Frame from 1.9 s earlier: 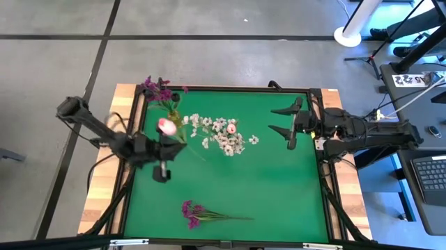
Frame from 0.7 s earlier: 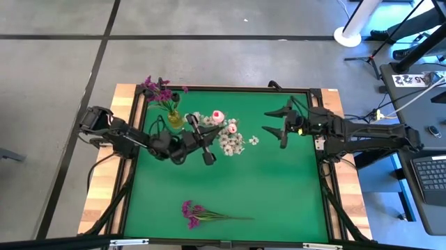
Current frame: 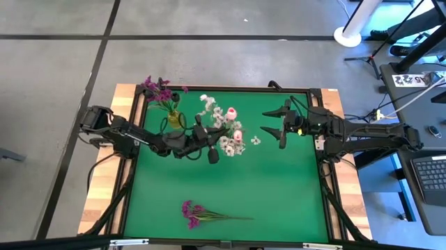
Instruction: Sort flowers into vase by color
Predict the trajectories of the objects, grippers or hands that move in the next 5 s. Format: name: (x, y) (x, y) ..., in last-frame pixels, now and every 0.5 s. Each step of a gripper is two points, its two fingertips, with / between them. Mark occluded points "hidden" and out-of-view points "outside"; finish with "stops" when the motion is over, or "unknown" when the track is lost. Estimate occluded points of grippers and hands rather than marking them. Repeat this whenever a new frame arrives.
purple flower bunch: (206, 215) (206, 215) (206, 215) (206, 215) (206, 215) (206, 215) (206, 215) (206, 215) (203, 212) (195, 221) (196, 214)
robot's left gripper: (228, 129)/(228, 129) (228, 130)/(229, 132) (219, 130)/(223, 141) (199, 141)/(204, 154) (182, 152)/(187, 163) (178, 158)/(184, 167) (180, 161)/(185, 170) (185, 170)/(191, 179) (186, 171)/(191, 180) (183, 168)/(186, 180) (166, 153)/(168, 168)
robot's right gripper: (260, 127)/(262, 114) (260, 127)/(262, 114) (260, 127)/(262, 114) (266, 133)/(265, 119) (268, 173)/(263, 158) (247, 205)/(242, 190) (230, 220)/(226, 207) (221, 222)/(220, 209) (219, 215)/(219, 210) (211, 219)/(211, 218) (213, 210)/(212, 209)

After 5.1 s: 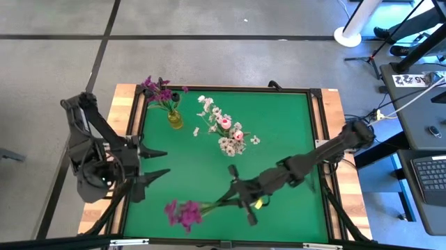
purple flower bunch: (197, 211) (197, 174) (197, 174) (197, 172) (195, 156) (176, 149) (178, 135) (185, 120) (178, 108) (171, 96) (170, 90)
robot's left gripper: (167, 154)/(169, 169) (185, 167)/(187, 182) (208, 169)/(207, 185) (212, 163)/(210, 180) (214, 159)/(214, 160) (197, 149)/(197, 149) (176, 127)/(177, 127) (197, 120)/(197, 120) (169, 101)/(170, 101) (166, 91)/(166, 91) (172, 94)/(172, 94)
robot's right gripper: (215, 205)/(215, 204) (216, 175)/(216, 174) (214, 173)/(214, 172) (214, 173)/(214, 172) (213, 171)/(212, 168) (226, 178)/(222, 157) (263, 133)/(267, 114) (272, 111)/(278, 99) (264, 97)/(270, 86) (262, 89)/(268, 80) (258, 91)/(263, 82)

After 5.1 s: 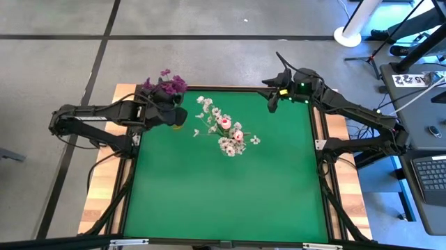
purple flower bunch: (172, 91) (173, 92) (174, 99) (181, 103) stops
yellow glass vase: (175, 119) (176, 122) hidden (179, 127) stops
robot's left gripper: (174, 95)/(174, 95) (174, 97)/(174, 97) (178, 107)/(178, 108) (180, 107)/(186, 112) (176, 108)/(183, 114) (173, 115)/(180, 121) (164, 120)/(171, 126) (160, 115)/(167, 123) (167, 129)/(169, 134) (175, 149)/(175, 149) (177, 137)/(177, 137)
robot's right gripper: (257, 91)/(262, 82) (257, 91)/(262, 83) (257, 91)/(262, 82) (257, 91)/(262, 82) (257, 91)/(262, 83) (257, 91)/(262, 83) (257, 91)/(262, 83) (256, 95)/(260, 86) (268, 109)/(267, 98) (277, 116)/(276, 106) (286, 124)/(286, 117)

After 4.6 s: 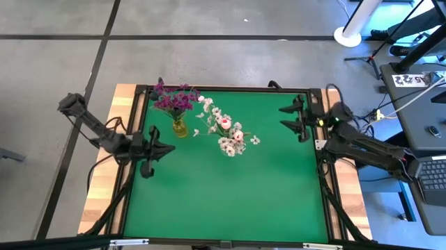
robot's left gripper: (174, 148)/(174, 148) (178, 134)/(178, 134) (171, 132)/(171, 132) (175, 139)/(175, 139) stops
robot's right gripper: (280, 120)/(278, 109) (285, 125)/(286, 120) (282, 128)/(282, 127) (280, 130)/(280, 130) (281, 124)/(281, 124) stops

